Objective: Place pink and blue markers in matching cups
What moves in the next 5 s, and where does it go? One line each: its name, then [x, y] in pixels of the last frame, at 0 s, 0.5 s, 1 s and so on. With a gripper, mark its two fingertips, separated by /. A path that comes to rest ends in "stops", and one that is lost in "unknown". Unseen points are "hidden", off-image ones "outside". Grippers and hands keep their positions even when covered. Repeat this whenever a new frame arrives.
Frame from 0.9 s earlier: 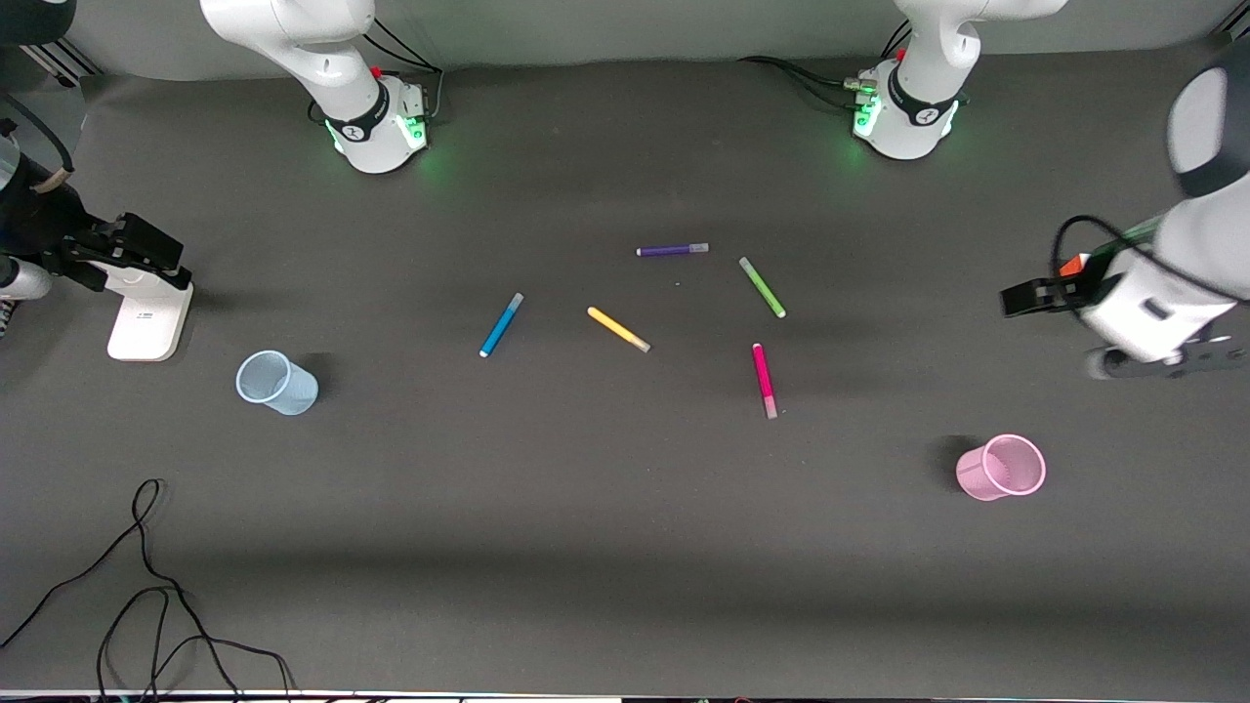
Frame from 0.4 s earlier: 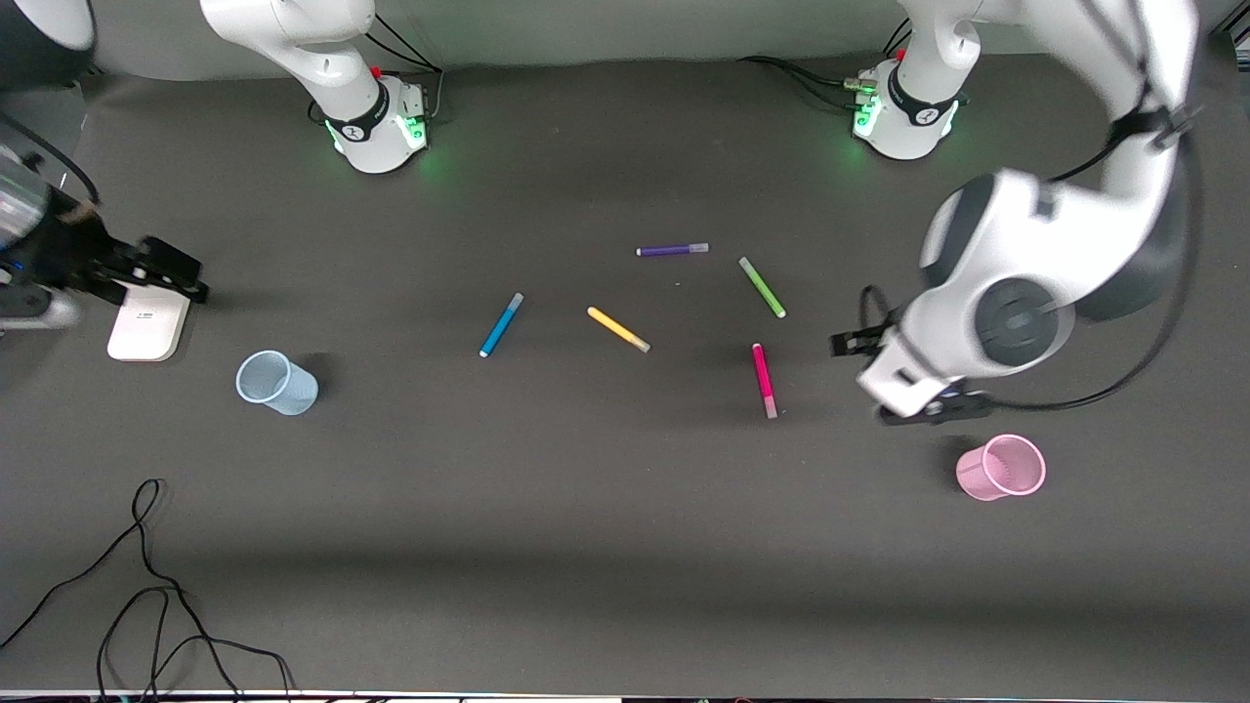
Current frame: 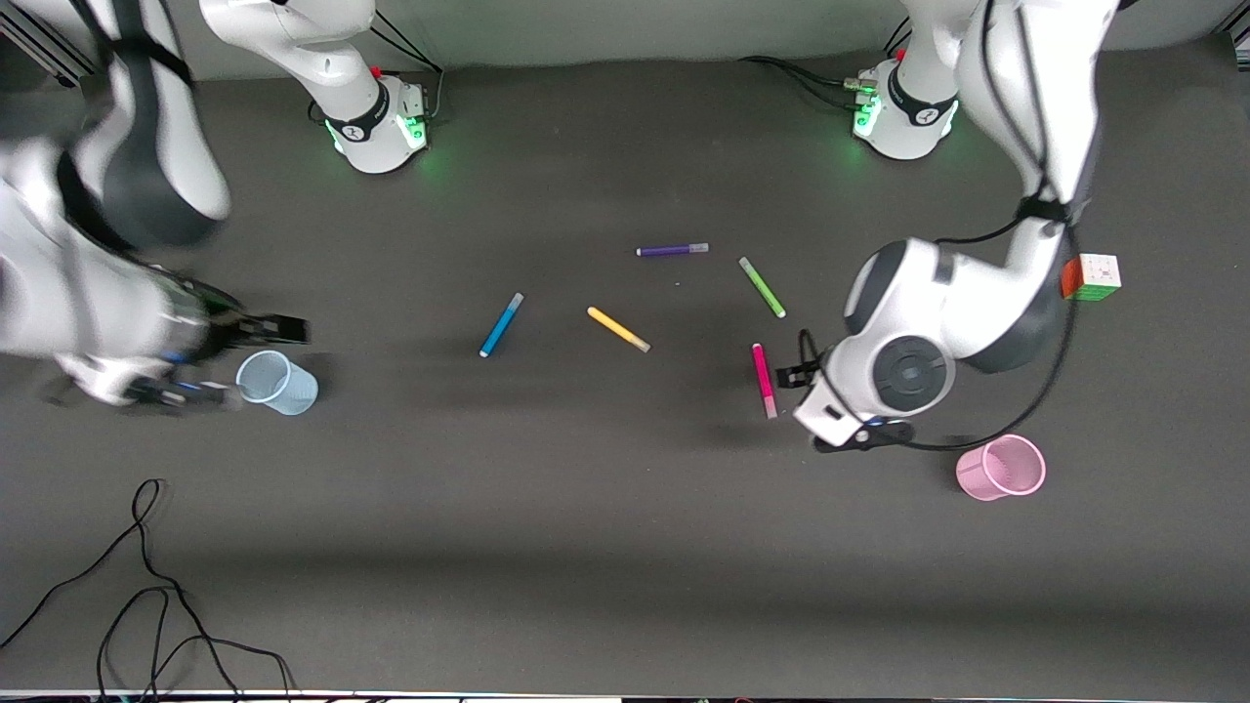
blue marker: [502, 324] [502, 324] [502, 324] [502, 324] [502, 324] [502, 324] [502, 324] [502, 324] [494, 321] [407, 336] [280, 340]
pink marker: [764, 381] [764, 381] [764, 381] [767, 379] [777, 373] [792, 366] [921, 351] [1059, 363] hidden hidden hidden
robot's left gripper: [790, 376]/[849, 367] [754, 387]/[807, 378] [751, 390]/[797, 382] [752, 380]/[781, 375] [757, 376]/[766, 375] [786, 363]/[796, 360] [917, 349]/[929, 347] [1067, 369]/[1081, 373] [1067, 422]/[1078, 429] [1053, 440]/[1062, 449] [1042, 434]/[1050, 442]
robot's right gripper: [243, 340]/[306, 336] [405, 356]/[457, 362] [457, 353]/[501, 372] [461, 350]/[501, 372] [461, 337]/[497, 357] [470, 342]/[496, 358] [478, 345]/[496, 356] [484, 347]/[493, 352] [477, 342]/[485, 347] [395, 361]/[405, 364] [261, 361]/[272, 361]

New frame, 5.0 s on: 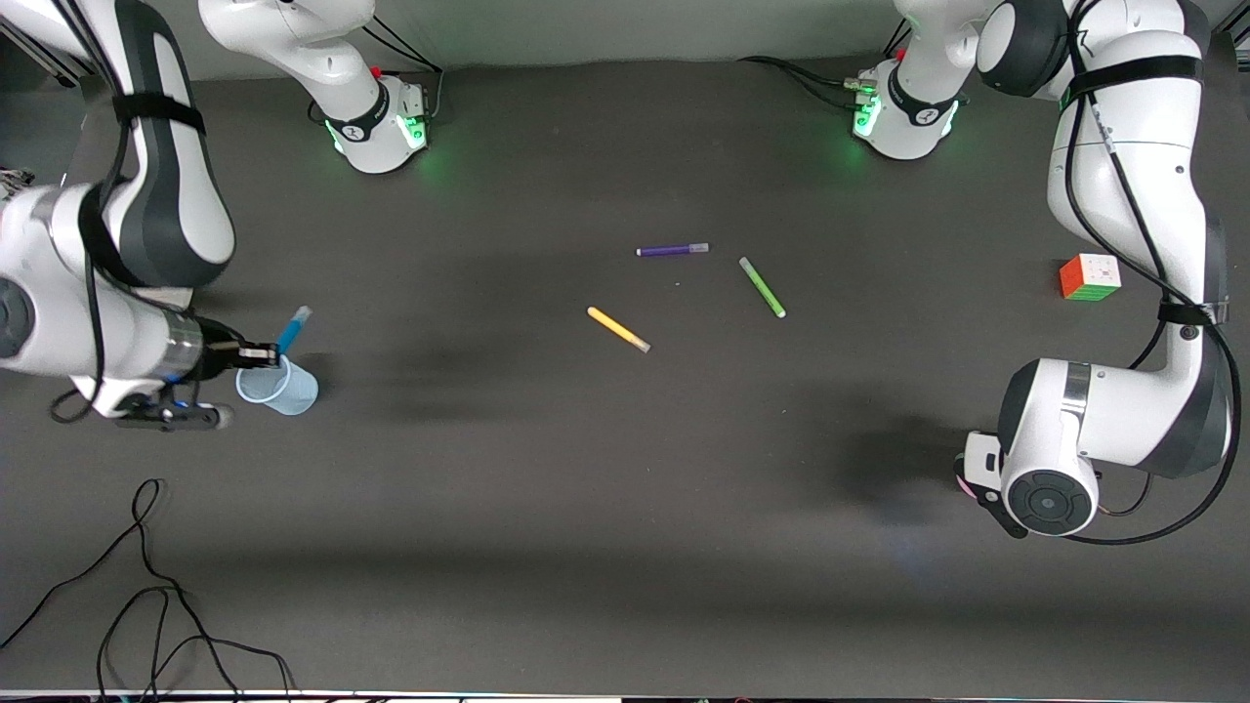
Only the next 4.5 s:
blue marker: [287, 338] [221, 363] [240, 371] [258, 380] [269, 389] stops
robot's left gripper: [1043, 434]/[1051, 443] [1023, 422]/[1059, 457] [1033, 401]/[1086, 446] [1016, 376]/[1086, 408] [1032, 334]/[1116, 354] [1051, 277]/[1131, 288] [1078, 252]/[1159, 256] [1078, 248]/[1163, 244] [1087, 259]/[1176, 255] [1084, 263]/[1174, 259]
robot's right gripper: [269, 361]/[280, 361] [182, 383]/[194, 381] [229, 388]/[240, 385] [232, 385]/[250, 381] [215, 376]/[269, 361] [192, 348]/[253, 333] [165, 288]/[236, 272] [165, 264]/[237, 255] [157, 262]/[229, 257] [142, 261]/[213, 260]

